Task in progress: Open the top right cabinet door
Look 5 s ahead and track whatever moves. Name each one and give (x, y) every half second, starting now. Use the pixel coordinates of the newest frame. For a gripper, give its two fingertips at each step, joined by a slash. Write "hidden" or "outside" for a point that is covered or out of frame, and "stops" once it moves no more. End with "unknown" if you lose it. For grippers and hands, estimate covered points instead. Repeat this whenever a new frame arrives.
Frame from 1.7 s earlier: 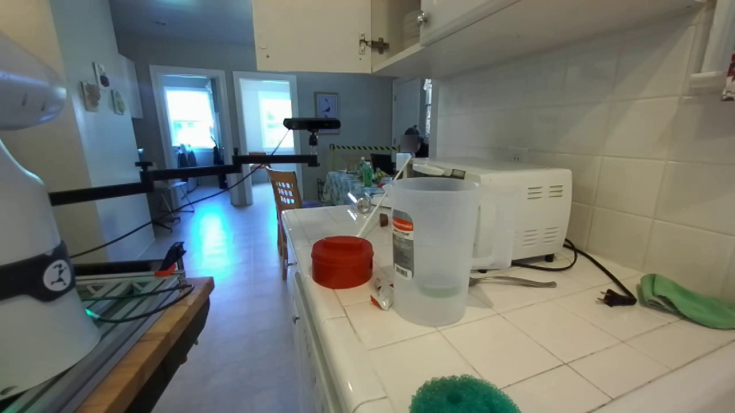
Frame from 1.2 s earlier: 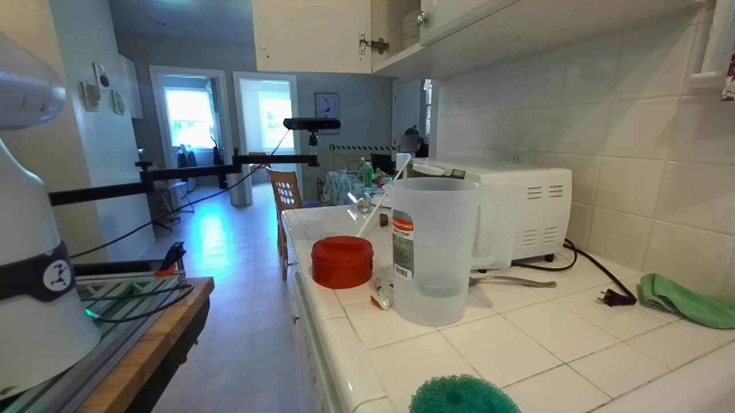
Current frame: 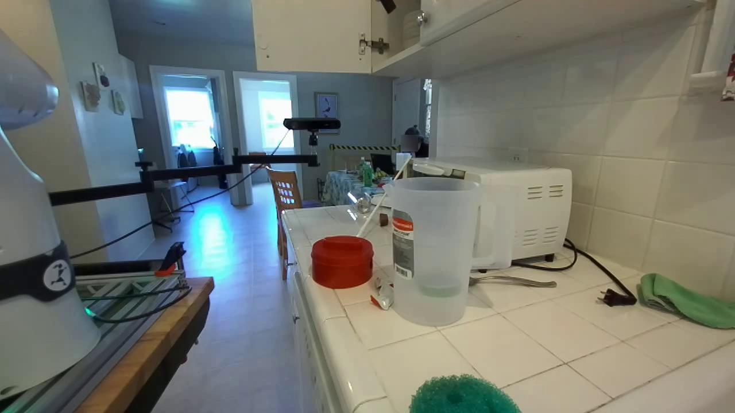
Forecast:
black robot gripper: (392, 10)/(420, 0) (382, 24)/(413, 8) (384, 15)/(413, 0) (385, 23)/(415, 9) (386, 20)/(417, 6) (390, 22)/(421, 8) (393, 20)/(424, 7) (396, 24)/(427, 11) (403, 27)/(426, 17) (409, 28)/(424, 21) (414, 29)/(421, 24)

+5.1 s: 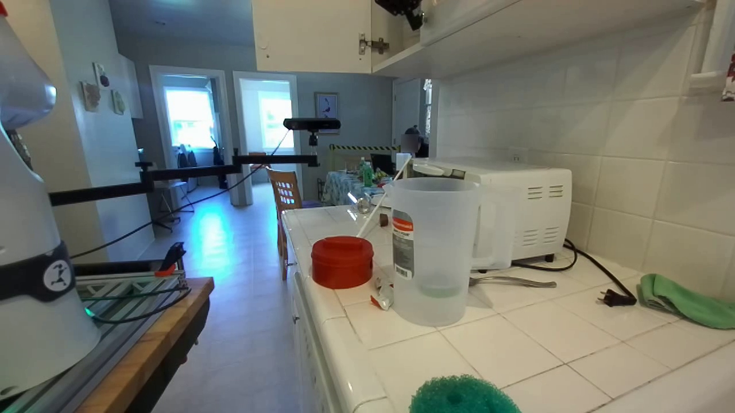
white cabinet door with knob: (456, 15) (456, 15) (456, 15) (456, 15) (456, 15) (453, 15) (442, 14) (432, 13) (407, 10) (381, 7) hidden
black robot gripper: (415, 29)/(420, 24) (402, 29)/(421, 21) (399, 18)/(429, 3) (403, 20)/(432, 5) (410, 22)/(429, 12) (411, 23)/(423, 16) (399, 20)/(411, 13) (387, 17)/(399, 10) outside outside outside

